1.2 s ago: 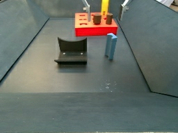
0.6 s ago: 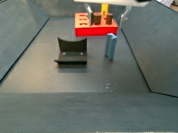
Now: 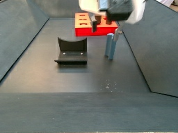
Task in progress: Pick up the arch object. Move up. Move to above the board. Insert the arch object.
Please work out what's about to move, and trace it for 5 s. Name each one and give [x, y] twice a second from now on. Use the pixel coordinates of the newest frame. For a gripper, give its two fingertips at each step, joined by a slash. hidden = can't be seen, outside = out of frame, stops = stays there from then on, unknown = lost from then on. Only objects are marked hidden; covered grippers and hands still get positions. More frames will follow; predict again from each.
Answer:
blue arch block: [111, 46] [111, 46] [111, 46] [110, 45] [108, 43] [106, 39] [106, 27] [103, 13] [101, 3] hidden hidden
gripper: [95, 32]/[114, 40] [99, 37]/[113, 46] [105, 39]/[116, 48] [108, 40]/[113, 45] [106, 38]/[110, 42] [104, 35]/[108, 40] [105, 23]/[110, 26] [102, 7]/[107, 10] outside outside outside

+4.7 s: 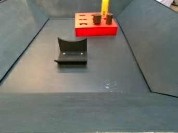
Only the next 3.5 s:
blue arch block: hidden hidden hidden hidden [88, 0] [83, 6] [83, 11] [83, 16]
gripper: outside outside outside outside outside [79, 3]/[86, 3] [79, 8]/[86, 8] [80, 12]/[87, 12]

